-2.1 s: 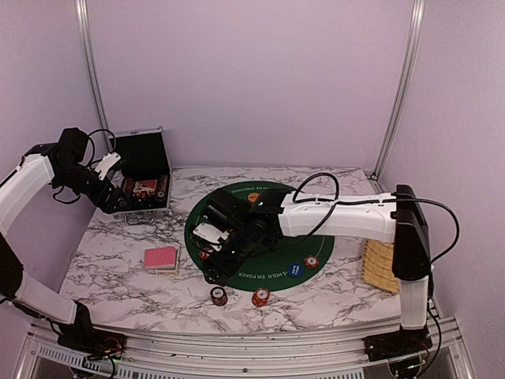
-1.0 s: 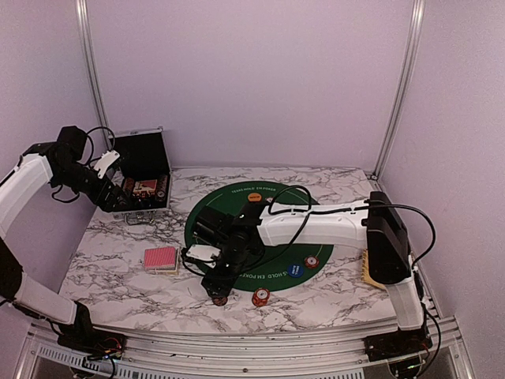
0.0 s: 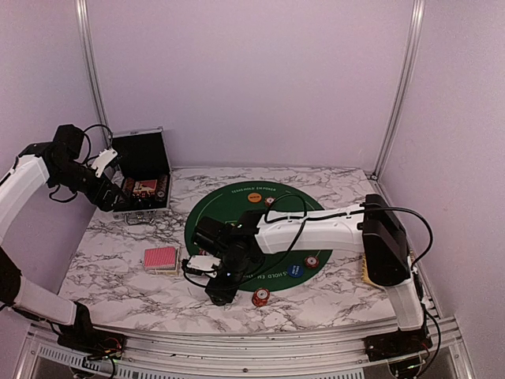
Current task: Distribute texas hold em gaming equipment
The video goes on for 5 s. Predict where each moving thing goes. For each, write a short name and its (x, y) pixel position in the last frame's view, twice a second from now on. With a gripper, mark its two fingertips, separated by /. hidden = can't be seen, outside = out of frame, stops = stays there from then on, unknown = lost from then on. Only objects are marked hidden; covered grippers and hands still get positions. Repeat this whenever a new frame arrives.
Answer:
black poker chips: hidden hidden (220, 278) hidden hidden hidden hidden hidden hidden hidden (285, 202)
robot's right gripper: (215, 303)/(222, 289) (215, 301)/(220, 290) (223, 261)/(230, 252) (271, 207)/(280, 203) (282, 205)/(291, 202) (283, 205)/(292, 203) (282, 204)/(293, 201) (266, 191)/(283, 184) (221, 277)/(234, 253) (216, 297)/(223, 273) (215, 307)/(220, 286)

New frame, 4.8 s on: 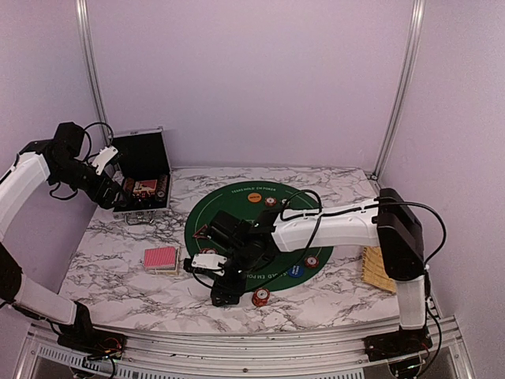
robot's right gripper: (215, 305)/(220, 283) (216, 307)/(220, 287) (216, 305)/(220, 288) (215, 305)/(220, 288) (216, 302)/(219, 291) (218, 287)/(222, 277) (216, 266)/(222, 257) (216, 267)/(222, 259) (216, 267)/(222, 259) (215, 271)/(225, 256) (212, 263)/(224, 244)

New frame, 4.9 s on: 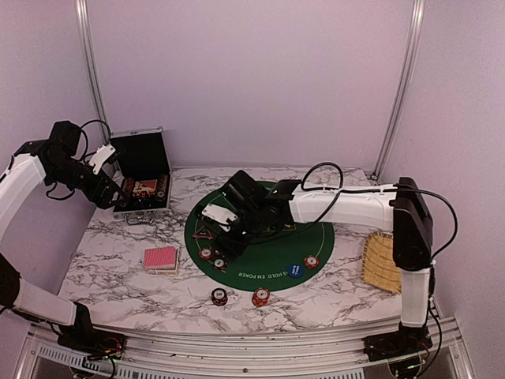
robot's right gripper: (213, 258)/(224, 241) (217, 303)/(224, 279) (218, 307)/(224, 287) (218, 305)/(222, 289) stops

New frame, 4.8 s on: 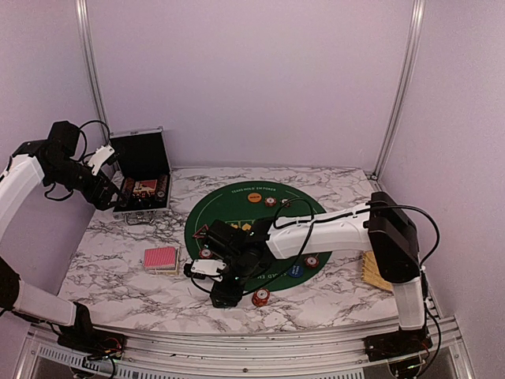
black poker chips: hidden hidden hidden (233, 283) (271, 276) stops
robot's left gripper: (110, 184)/(126, 201) (109, 183)/(125, 200) (109, 183)/(125, 200) (109, 184)/(125, 202) (112, 192)/(126, 210) (126, 217)/(135, 239) (139, 232)/(141, 256) (147, 239)/(145, 266) (150, 242)/(146, 269) (153, 243)/(148, 270) (154, 244)/(150, 271)
robot's right gripper: (215, 307)/(220, 290) (216, 307)/(221, 292) (217, 304)/(220, 293) (230, 284)/(234, 274) (266, 280)/(273, 272) (265, 281)/(277, 268) (249, 251)/(271, 232) (242, 237)/(267, 220) stops

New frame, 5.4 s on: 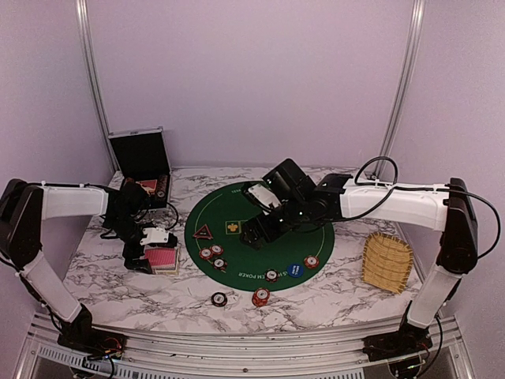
red-backed card deck: (160, 257) (160, 257) (161, 258) (161, 256) (161, 252) (166, 246) (176, 238) (186, 230) (190, 228) (194, 227) (194, 227)
robot's left gripper: (154, 246)/(150, 273) (155, 247)/(151, 274) (155, 250)/(152, 273) (155, 254)/(153, 271) (154, 249)/(153, 267) (163, 232)/(163, 251) (174, 225)/(173, 244) (180, 225)/(180, 244) (184, 224)/(184, 243) (188, 222)/(188, 241) (195, 219)/(194, 248)
robot's right gripper: (241, 240)/(267, 224) (241, 240)/(267, 225) (241, 240)/(266, 225) (239, 240)/(264, 225) (234, 241)/(259, 228) (219, 229)/(240, 231) (204, 222)/(218, 233) (200, 218)/(209, 231) (197, 216)/(204, 228) (198, 221)/(199, 224) (198, 221)/(200, 224)

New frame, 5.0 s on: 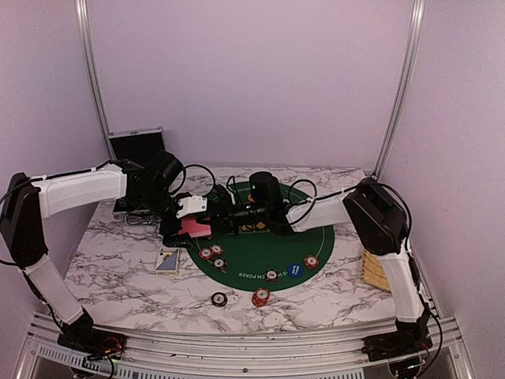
robot's left gripper: (196, 219)/(194, 248) (199, 219)/(198, 238) (198, 219)/(198, 238) (199, 214)/(199, 241) (198, 219)/(197, 242) (198, 220)/(197, 239) (199, 217)/(200, 236) (198, 221)/(199, 239) (196, 225)/(197, 243) stops
robot's right gripper: (198, 221)/(200, 224) (198, 220)/(199, 223) (197, 217)/(200, 225) (197, 222)/(198, 224) (197, 222)/(198, 224) (198, 222)/(199, 226) (194, 218)/(200, 231) (195, 223)/(203, 234) (198, 225)/(206, 232) (201, 224)/(207, 229) (207, 223)/(209, 226)

